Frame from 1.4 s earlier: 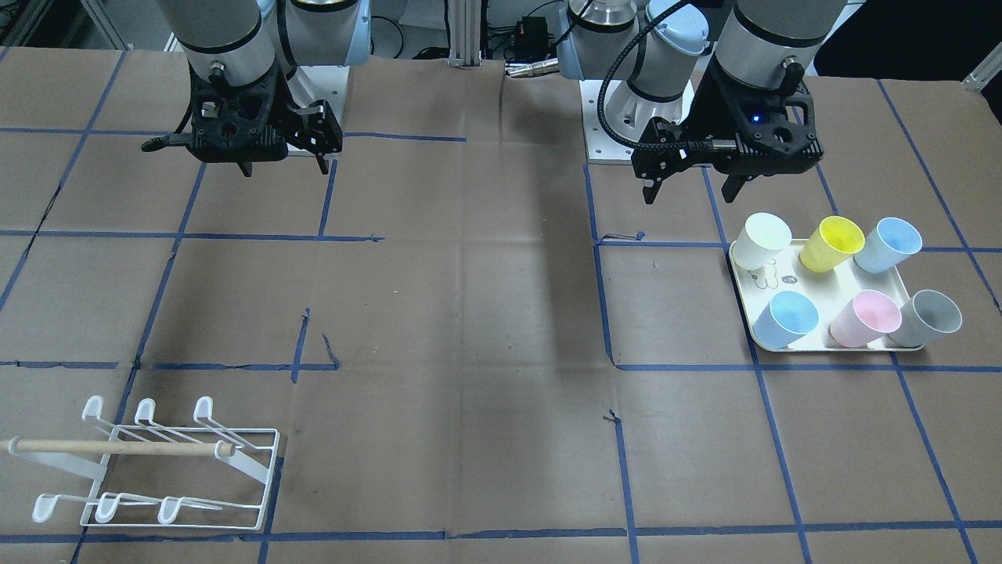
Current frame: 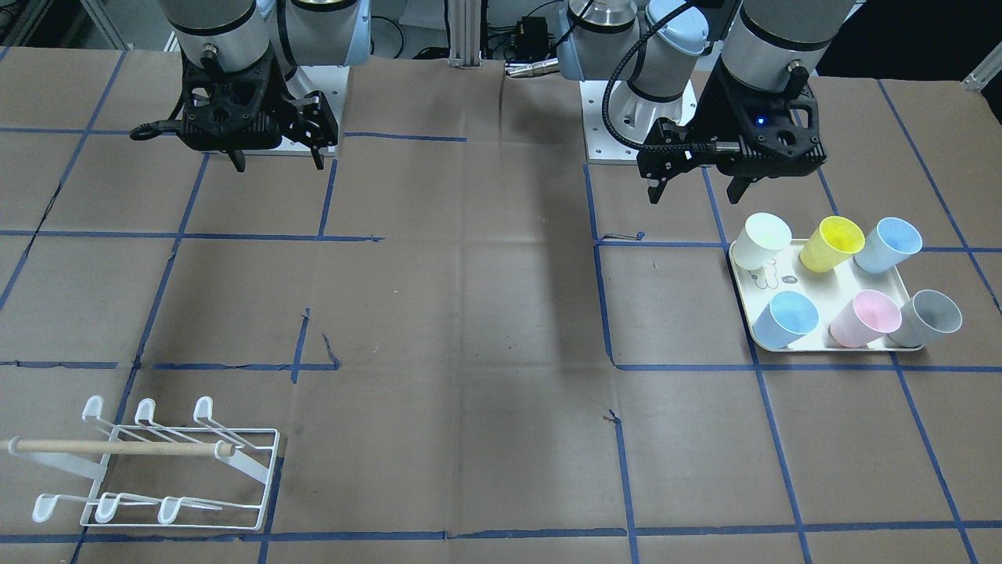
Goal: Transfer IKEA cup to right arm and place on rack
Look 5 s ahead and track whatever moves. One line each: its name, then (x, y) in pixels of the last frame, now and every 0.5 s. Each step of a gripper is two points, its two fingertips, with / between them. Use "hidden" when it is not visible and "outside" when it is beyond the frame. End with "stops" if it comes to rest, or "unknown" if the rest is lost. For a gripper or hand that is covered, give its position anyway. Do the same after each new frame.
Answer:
light blue cup: (784, 320) (784, 320) (784, 320) (784, 320) (784, 320) (784, 320) (784, 320) (784, 320) (800, 321) (820, 322) (854, 329)
robot's left gripper: (727, 199)/(656, 200) (775, 203)/(703, 202) (842, 205)/(776, 201) (853, 224)/(790, 220) (825, 278)/(768, 275) (802, 299)/(748, 296) (788, 309)/(738, 306) (782, 310)/(739, 308) (765, 312)/(761, 312) (792, 312)/(790, 312) (852, 303)/(850, 303)

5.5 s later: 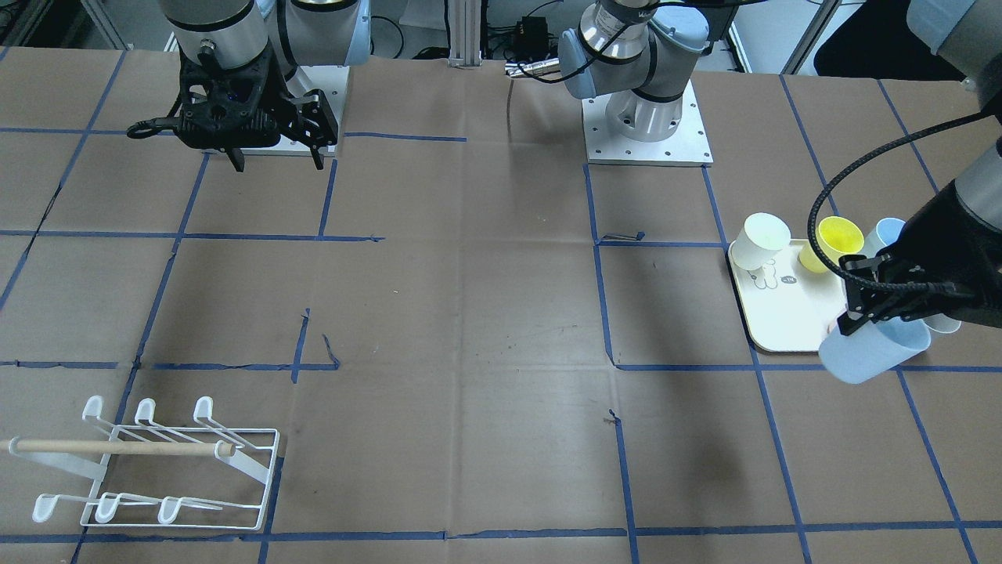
light blue cup: (872, 348) (755, 402) (664, 419) (595, 403) (539, 360) (482, 316) (464, 297) (461, 294) (458, 292) stops
robot's left gripper: (842, 331)/(839, 331) (745, 389)/(742, 387) (621, 390)/(619, 388) (559, 351)/(557, 349) (481, 290)/(479, 287) (456, 273)/(454, 271) (453, 267)/(452, 264) (453, 265)/(451, 263) (449, 262)/(447, 259) stops
robot's right gripper: (318, 165)/(247, 167) (319, 165)/(248, 167) (316, 178)/(243, 179) (341, 227)/(271, 229) (389, 234)/(336, 242) (406, 231)/(376, 243) (402, 220)/(392, 237) (415, 266)/(407, 273) (422, 279)/(423, 281) (436, 298)/(436, 297) (438, 302)/(438, 300)

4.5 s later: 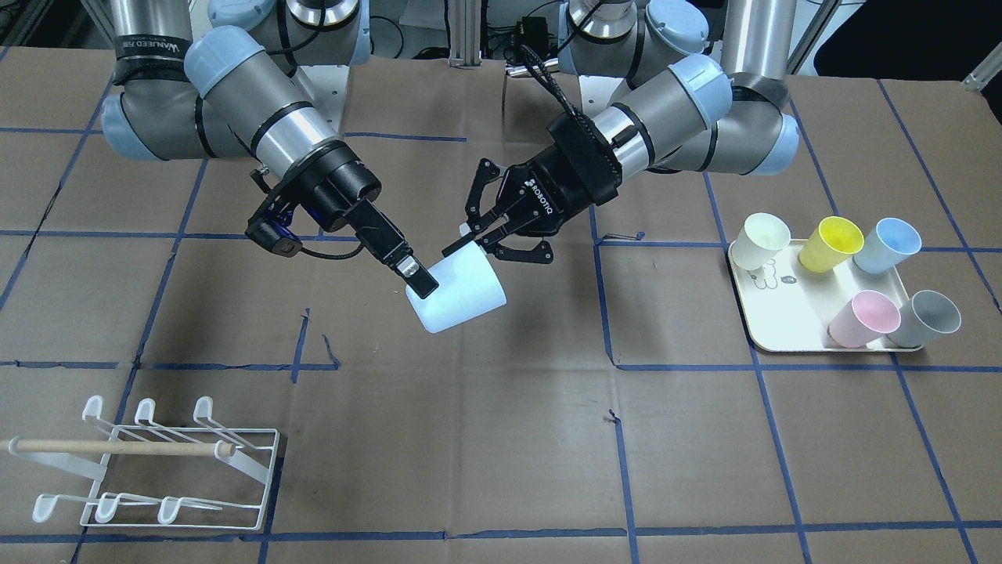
light blue cup: (456, 290) (455, 288) (454, 287) (455, 287) (456, 286) (444, 298) (413, 334) (319, 393) (221, 447) (161, 481) (130, 503)
robot's left gripper: (445, 260)/(443, 257) (444, 259)/(442, 256) (443, 258)/(442, 256) (443, 258)/(441, 255) (446, 258)/(440, 249) (480, 278)/(439, 220) (551, 302)/(497, 241) (639, 304)/(580, 261) (728, 296)/(664, 287) (753, 224)/(687, 231) (747, 212)/(677, 221)
robot's right gripper: (435, 297)/(436, 297) (438, 302)/(438, 300) (444, 304)/(442, 302) (450, 309)/(448, 306) (451, 310)/(449, 307) (451, 310)/(449, 307) (434, 339)/(427, 339) (340, 404)/(302, 413) (228, 457)/(165, 471) (174, 491)/(103, 501) (142, 523)/(73, 529)

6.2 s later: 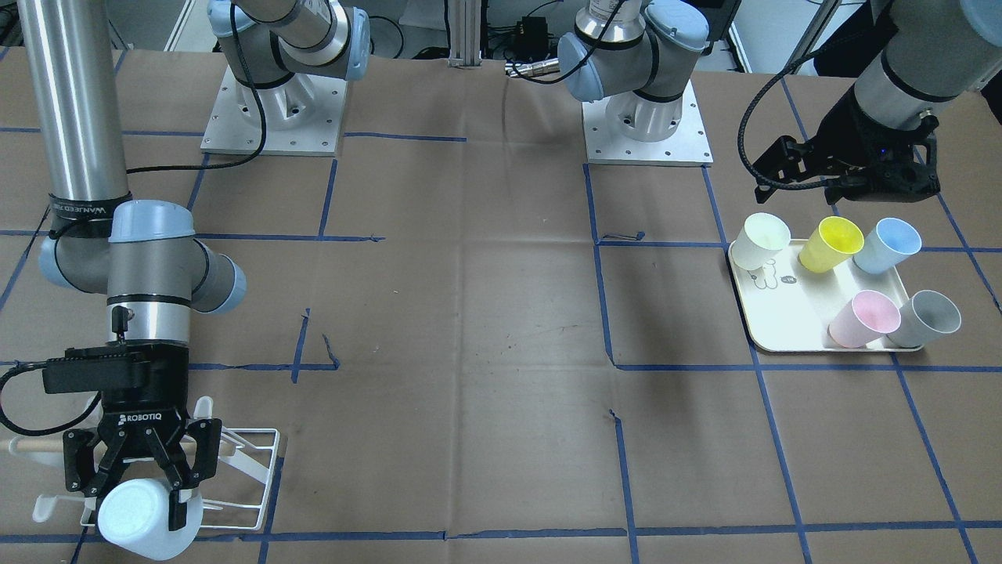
light blue cup: (149, 519) (162, 517) (175, 515) (186, 514) stops
white cup: (761, 241) (761, 241) (761, 241) (761, 241) (761, 241) (761, 241) (775, 241) (802, 241) (830, 241) (852, 263) (863, 301)
robot's left gripper: (822, 200)/(758, 199) (833, 171)/(775, 168) (814, 183)/(758, 181) (783, 214)/(732, 213) (766, 227)/(718, 226) (772, 226)/(724, 226) (761, 228)/(731, 229) (752, 231)/(751, 231) (801, 227)/(799, 227) (853, 236)/(851, 236) (844, 274)/(842, 273)
robot's right gripper: (175, 526)/(109, 532) (195, 519)/(112, 527) (188, 519)/(102, 528) (203, 488)/(103, 504) (306, 408)/(200, 438) (360, 369)/(267, 405) (398, 353)/(322, 395) (396, 354)/(332, 392) (392, 354)/(347, 384) (405, 349)/(380, 367) (425, 319)/(406, 338)

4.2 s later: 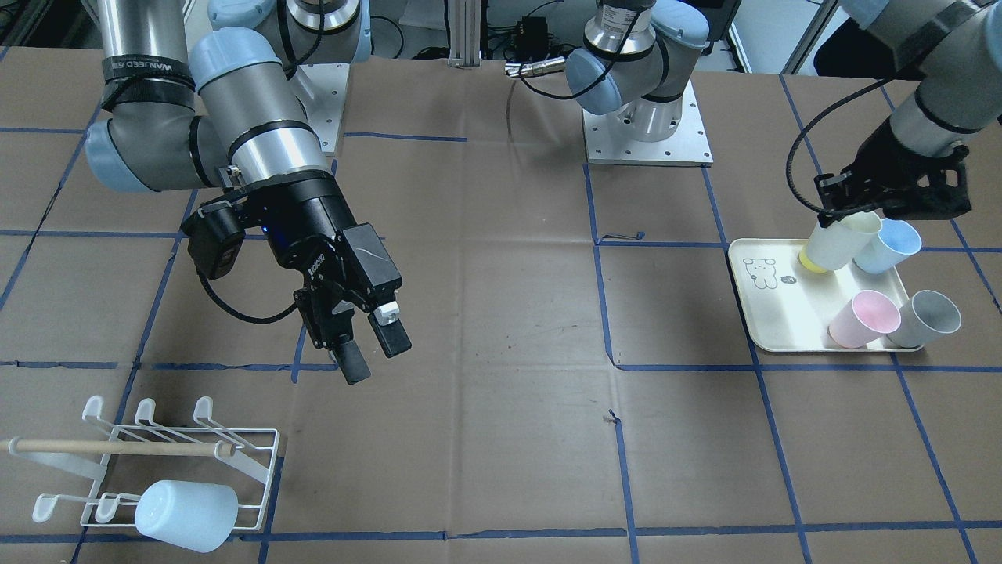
white cup: (841, 241) (860, 278) (847, 320) (806, 367) (709, 390) (598, 407) (525, 398) (491, 364) (472, 344) (469, 339) (467, 335)
robot's left gripper: (825, 224)/(823, 224) (858, 253)/(856, 253) (834, 286)/(832, 285) (796, 323)/(794, 321) (698, 357)/(696, 355) (601, 391)/(599, 389) (494, 348)/(493, 346) (471, 315)/(470, 313) (465, 301)/(464, 299) stops
robot's right gripper: (398, 352)/(363, 377) (413, 342)/(391, 358) (423, 306)/(409, 327) (417, 299)/(413, 320) (418, 301)/(413, 321) (415, 306)/(411, 324) (419, 325)/(414, 338) (424, 346)/(418, 356) (428, 354)/(422, 362) (437, 356)/(430, 364) (455, 352)/(445, 361)

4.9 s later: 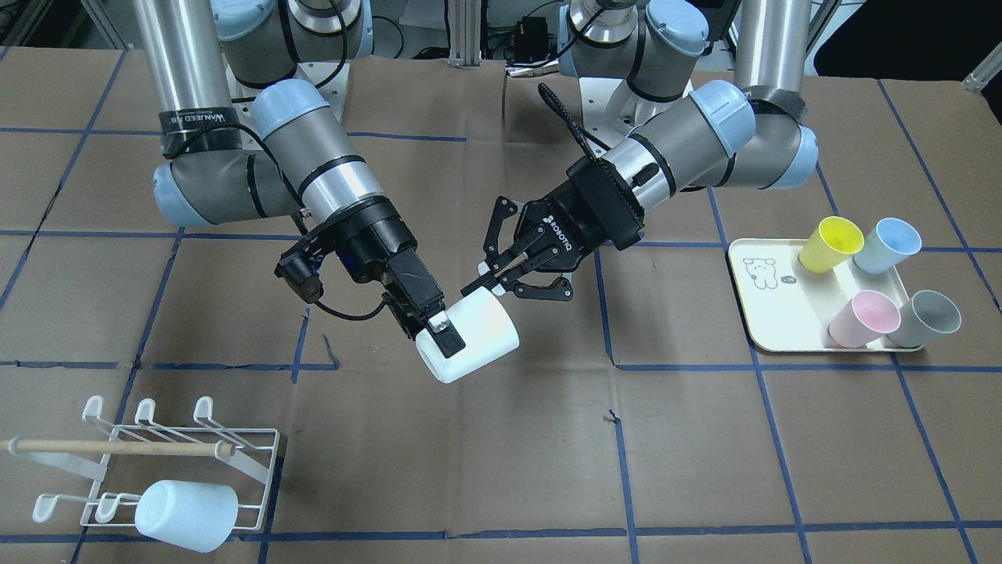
white cup: (467, 335) (467, 335) (467, 335) (468, 334) (465, 335) (462, 337) (403, 360) (326, 390) (207, 424) (87, 457) (10, 492)
robot's left gripper: (464, 298)/(463, 296) (464, 298)/(463, 296) (464, 297)/(463, 295) (466, 299)/(464, 296) (488, 318)/(458, 278) (548, 298)/(496, 233) (620, 261)/(568, 204) (690, 266)/(634, 234) (741, 245)/(681, 240) (758, 231)/(682, 235) (742, 226)/(668, 230)
robot's right gripper: (453, 351)/(443, 361) (460, 354)/(450, 363) (465, 359)/(457, 366) (465, 357)/(457, 365) (465, 358)/(457, 365) (462, 362)/(454, 368) (407, 383)/(397, 393) (325, 410)/(291, 429) (207, 435)/(150, 453) (71, 461)/outside outside

